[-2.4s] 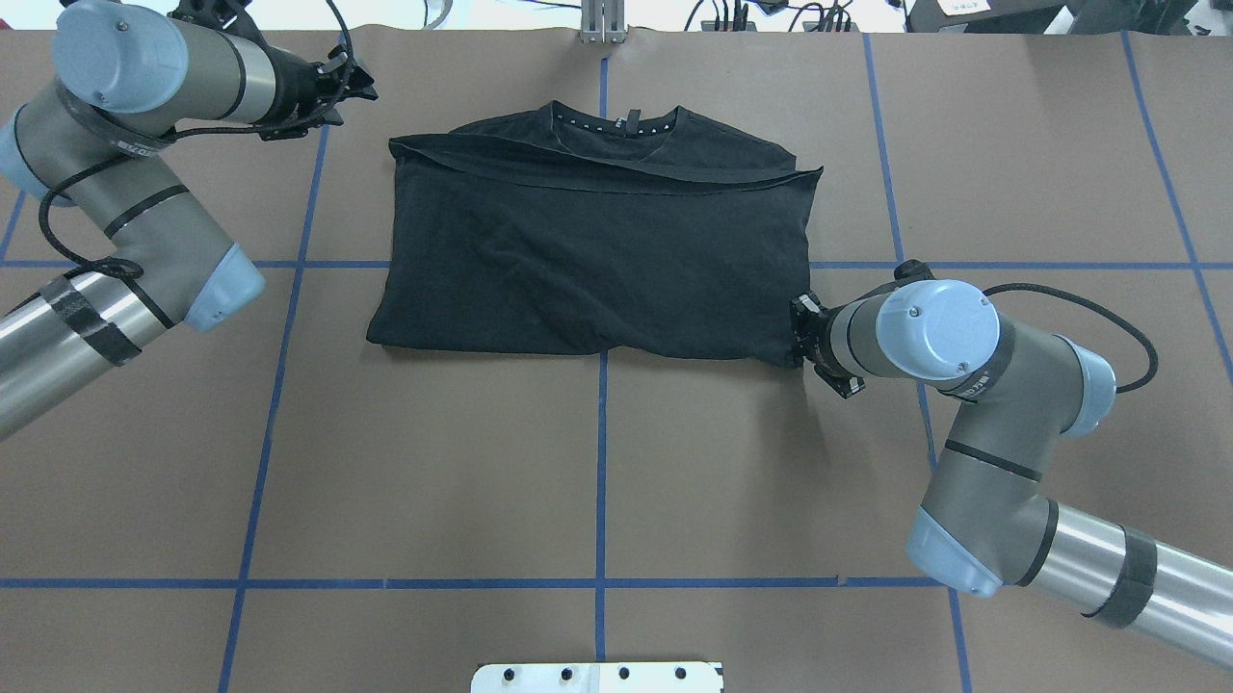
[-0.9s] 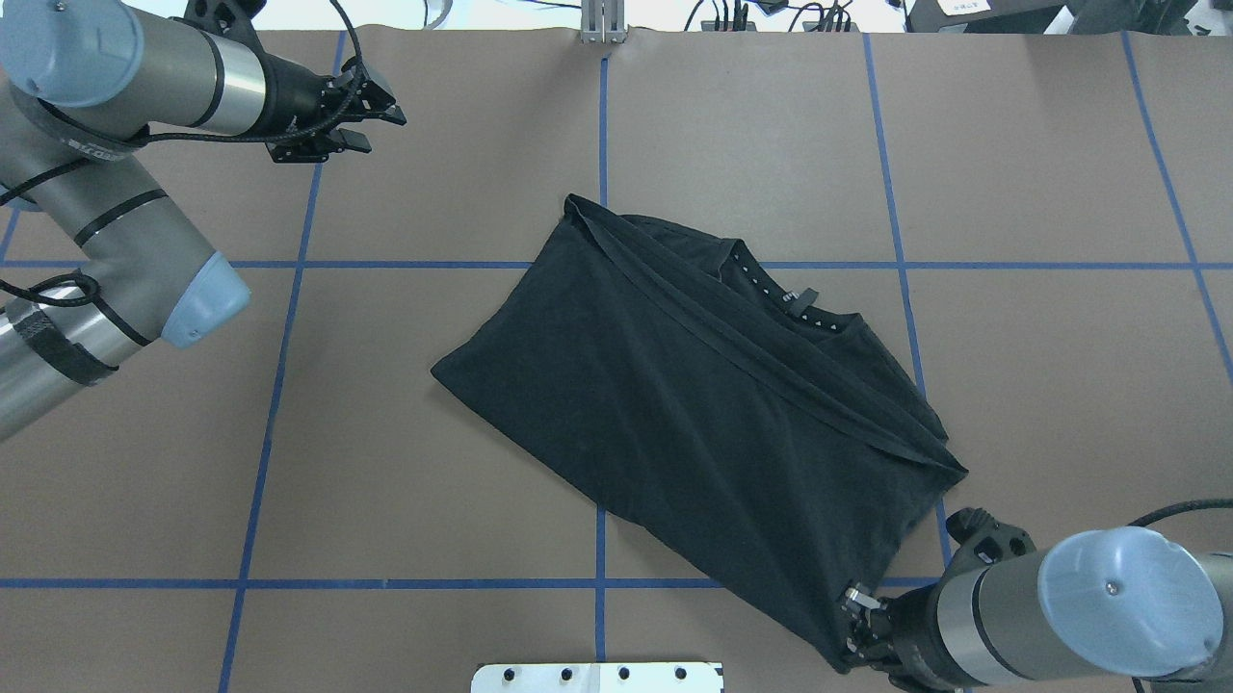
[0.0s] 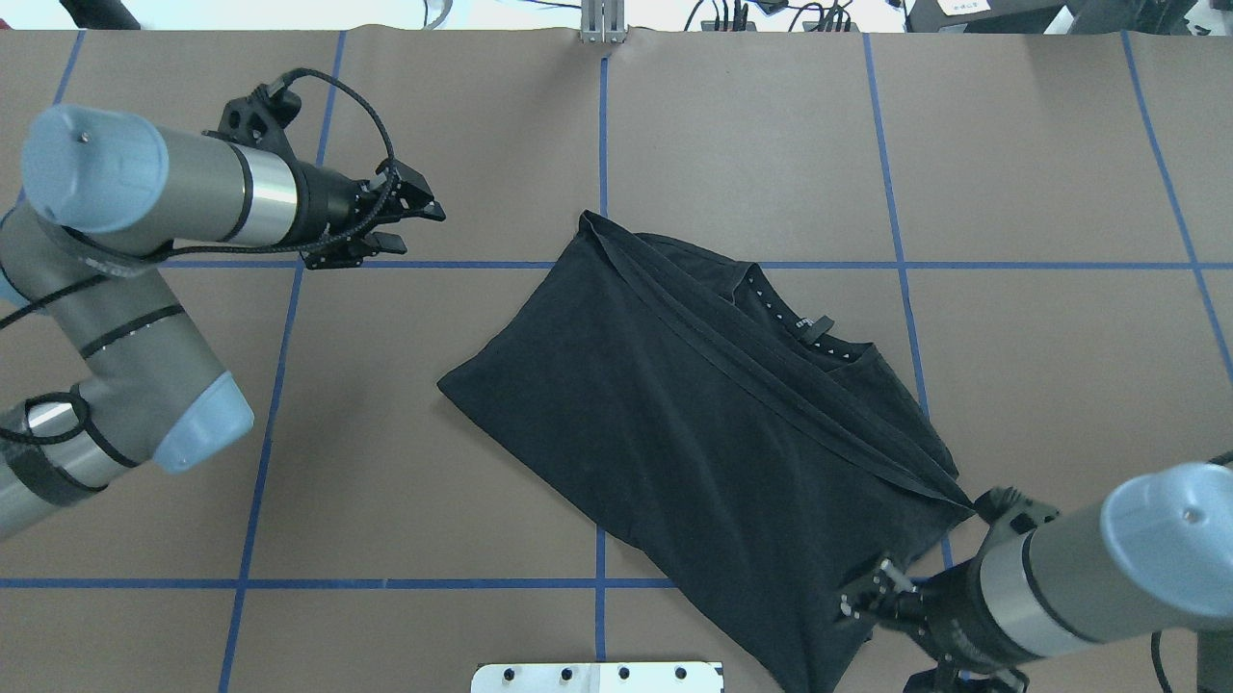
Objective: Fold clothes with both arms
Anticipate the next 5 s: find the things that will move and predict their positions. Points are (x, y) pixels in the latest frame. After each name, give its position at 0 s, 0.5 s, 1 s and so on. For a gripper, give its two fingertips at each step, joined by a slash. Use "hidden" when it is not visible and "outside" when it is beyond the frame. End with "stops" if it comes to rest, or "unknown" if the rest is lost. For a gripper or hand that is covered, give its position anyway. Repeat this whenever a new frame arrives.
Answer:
black T-shirt: (721, 437) (721, 437) (721, 437) (721, 437) (721, 437) (721, 437) (683, 392) (658, 359) (645, 327) (639, 310) (637, 311)
robot's left gripper: (416, 276)/(453, 247) (427, 364)/(465, 337) (427, 392)/(465, 365) (433, 396)/(468, 372) (439, 394)/(463, 377) (451, 375)/(452, 375) (460, 250)/(460, 249) (489, 133)/(490, 132) (527, 92)/(528, 92) (507, 71)/(531, 60) (427, 120)/(484, 94)
robot's right gripper: (846, 565)/(913, 636) (838, 432)/(897, 506) (838, 420)/(895, 494) (838, 421)/(895, 494) (837, 422)/(894, 495) (831, 420)/(888, 493) (825, 416)/(882, 490) (824, 409)/(881, 483) (815, 400)/(871, 473) (795, 365)/(848, 437) (731, 335)/(786, 395)

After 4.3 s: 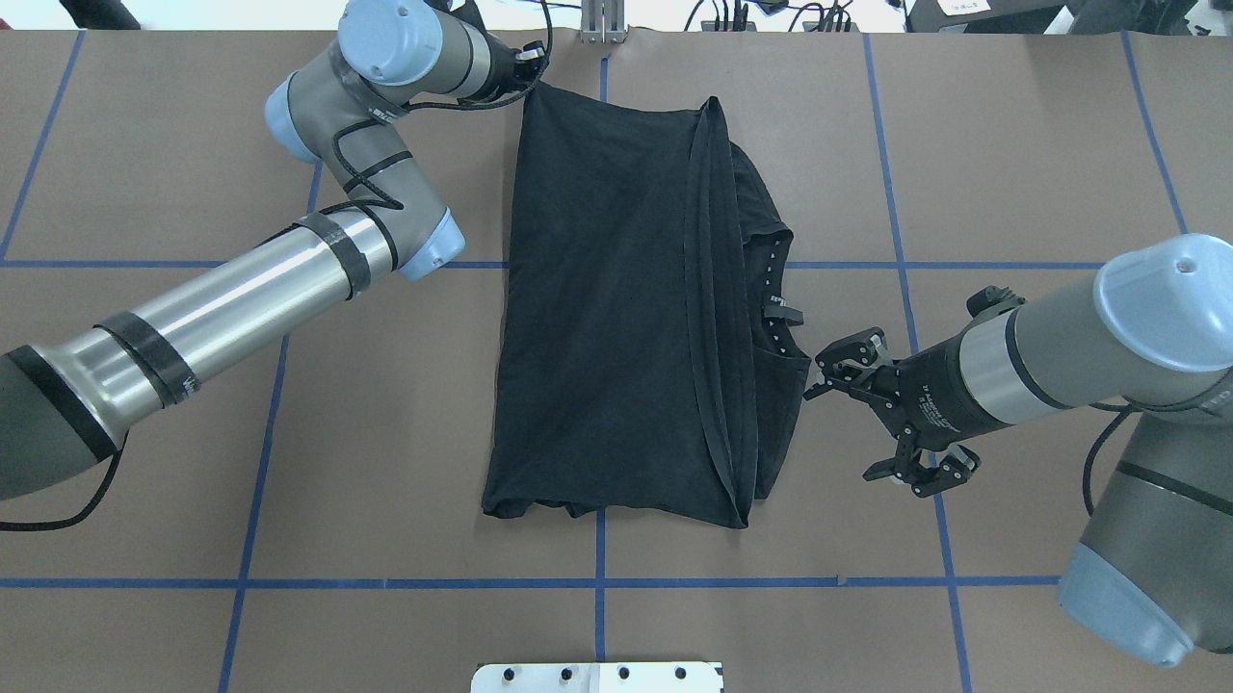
black T-shirt: (640, 310) (638, 311) (636, 312) (636, 312) (636, 312) (636, 312) (636, 312) (636, 312) (640, 321) (648, 340) (653, 354)
robot's left gripper: (525, 80)/(526, 79) (467, 92)/(513, 71) (385, 142)/(445, 115) (351, 163)/(412, 134) (336, 176)/(395, 146) stops
robot's right gripper: (812, 392)/(866, 465) (757, 336)/(807, 405) (712, 365)/(778, 406) (705, 454)/(769, 446) (699, 469)/(735, 453) (711, 469)/(735, 456) (715, 478)/(736, 465) (723, 476)/(730, 471) (736, 471)/(736, 471) (771, 536)/(771, 535) (759, 533)/(789, 533)

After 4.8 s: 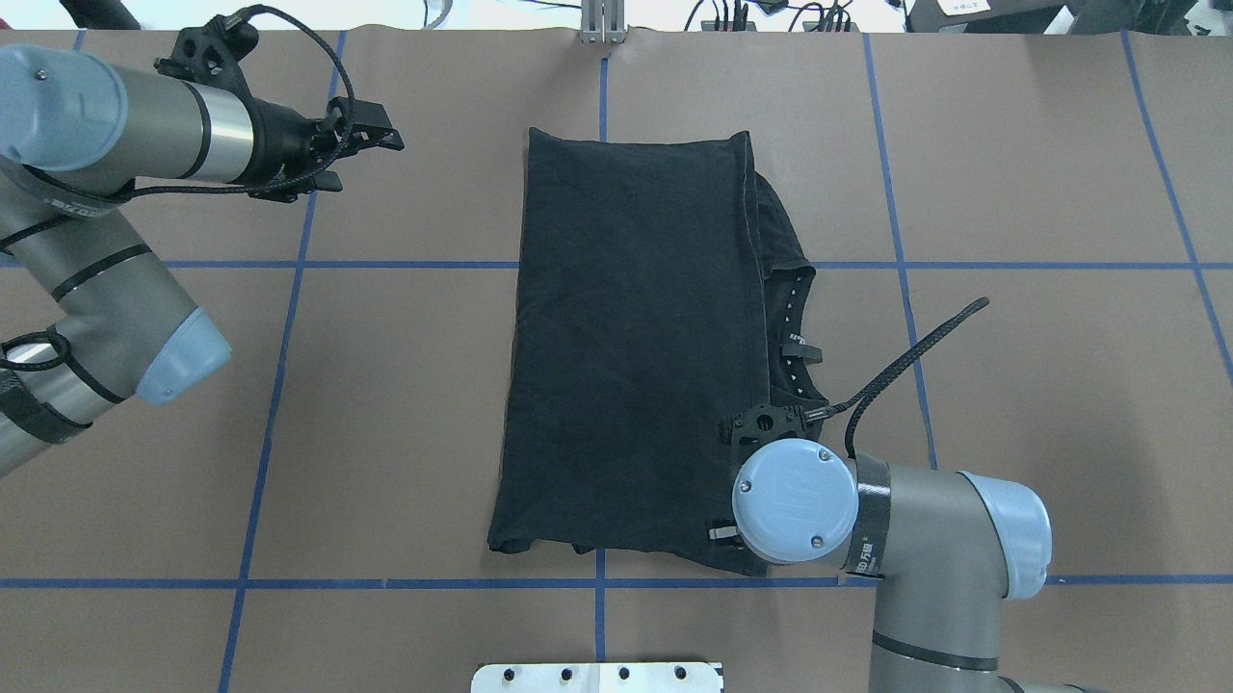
robot's right gripper: (766, 536)/(783, 534) (746, 531)/(795, 535) (734, 497)/(783, 531) (738, 465)/(766, 511) (750, 468)/(781, 523) (754, 483)/(786, 537) (754, 492)/(786, 544) (757, 496)/(786, 541) (770, 514)/(773, 520) (774, 514)/(775, 515) (784, 515)/(785, 517)

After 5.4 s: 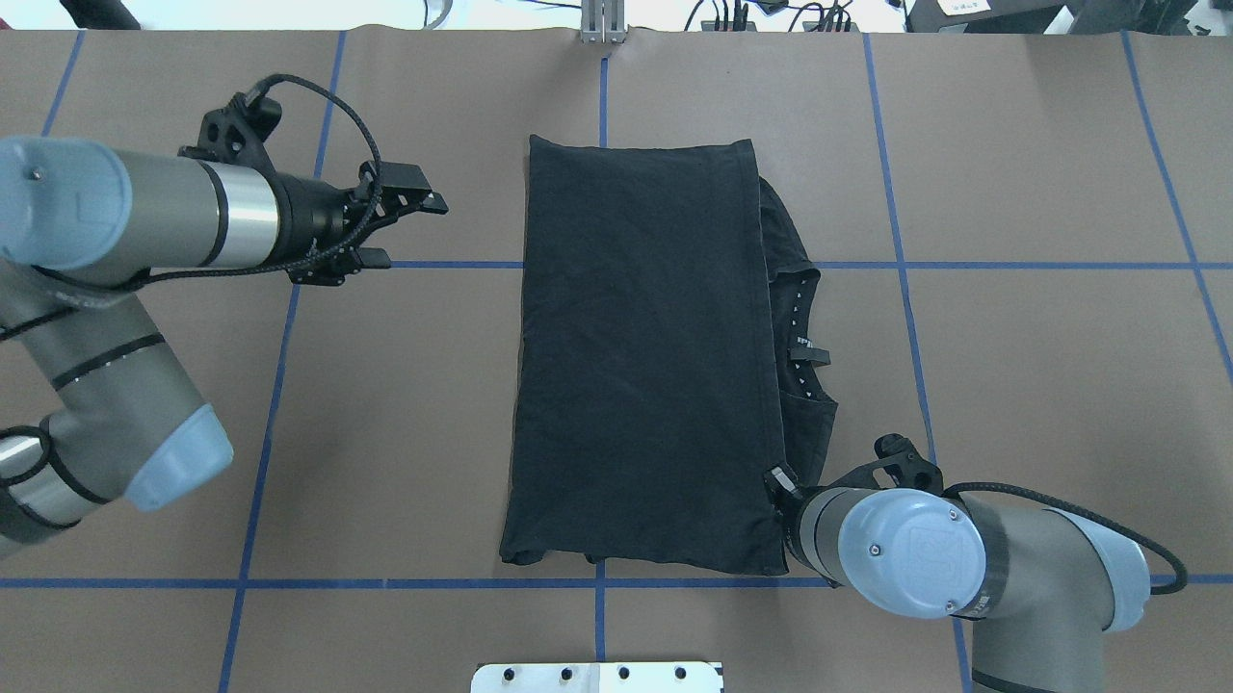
black T-shirt: (661, 358) (664, 361) (665, 362) (665, 362) (665, 362) (665, 362) (665, 362) (674, 380) (678, 373) (679, 327) (683, 304)
robot's left gripper: (389, 253)/(441, 203) (453, 384)/(499, 329) (464, 506)/(510, 455) (484, 564)/(526, 519) (501, 567)/(536, 529) (514, 558)/(535, 537) (526, 548)/(527, 547) (533, 550)/(534, 548) (534, 523)/(535, 521) (523, 379)/(525, 376) (509, 315)/(511, 313)
robot's right gripper: (788, 517)/(789, 518) (794, 518)/(795, 519) (797, 519)/(798, 520) (796, 519)/(797, 521) (795, 519)/(796, 520) (795, 519)/(796, 521) (795, 519)/(797, 521) (807, 523)/(808, 525) (827, 503)/(828, 504) (822, 373)/(823, 375) (819, 293)/(820, 295)

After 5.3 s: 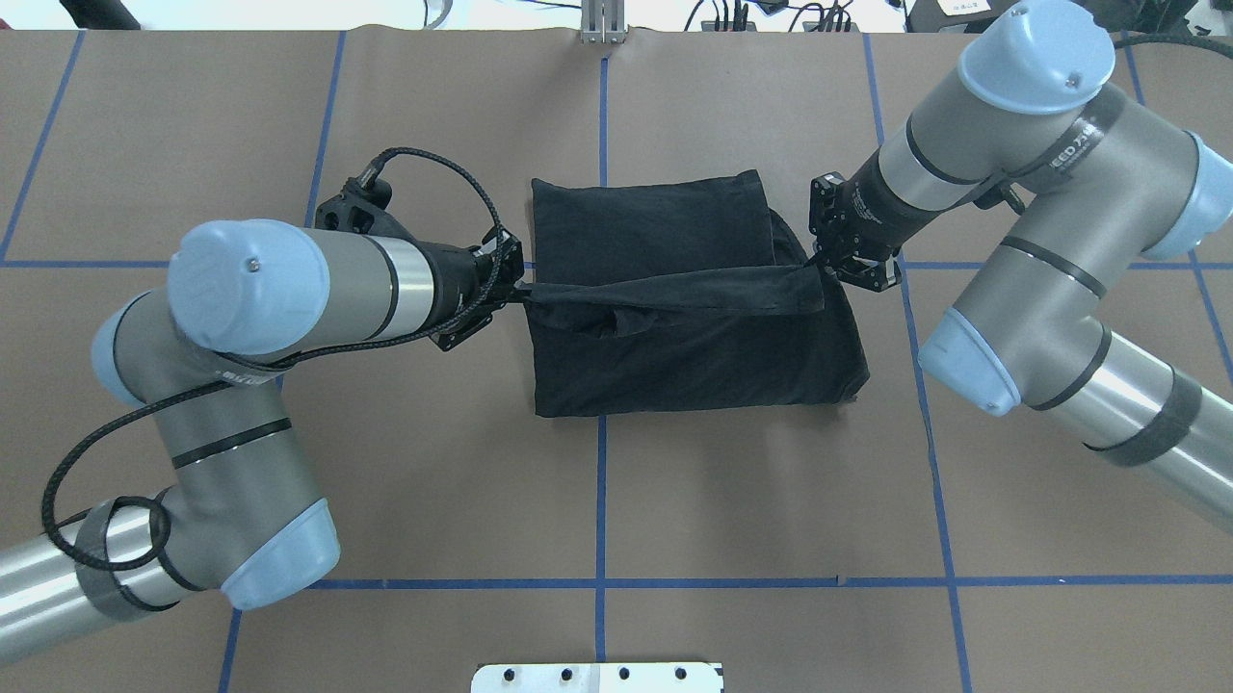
robot's left gripper: (519, 293)/(520, 291) (536, 242)/(538, 240) (539, 197)/(541, 195) (477, 147)/(509, 111) (461, 127)/(507, 75) (416, 109)/(468, 60) (350, 108)/(405, 61) (333, 116)/(388, 70) (327, 120)/(381, 74) (326, 119)/(380, 72) (304, 125)/(361, 85)
robot's right gripper: (817, 272)/(818, 274) (808, 240)/(809, 242) (786, 206)/(787, 207) (765, 120)/(786, 149) (759, 105)/(801, 156) (683, 220)/(708, 247) (645, 290)/(645, 290) (625, 222)/(625, 222) (640, 114)/(640, 114) (678, 134)/(678, 134) (840, 140)/(840, 140)

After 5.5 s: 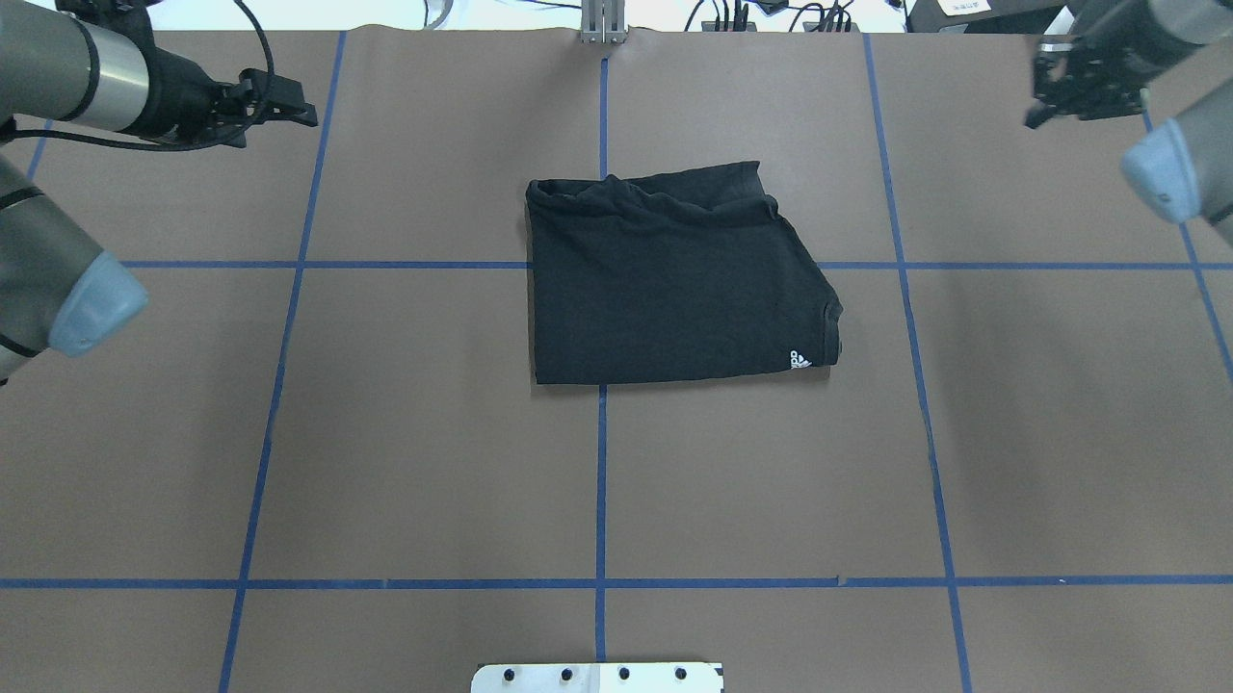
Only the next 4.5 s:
robot's left gripper: (195, 135)/(265, 130) outside/(65, 171) outside outside outside outside outside outside outside outside
robot's right gripper: (1145, 134)/(1145, 134) outside outside outside outside outside outside outside stops

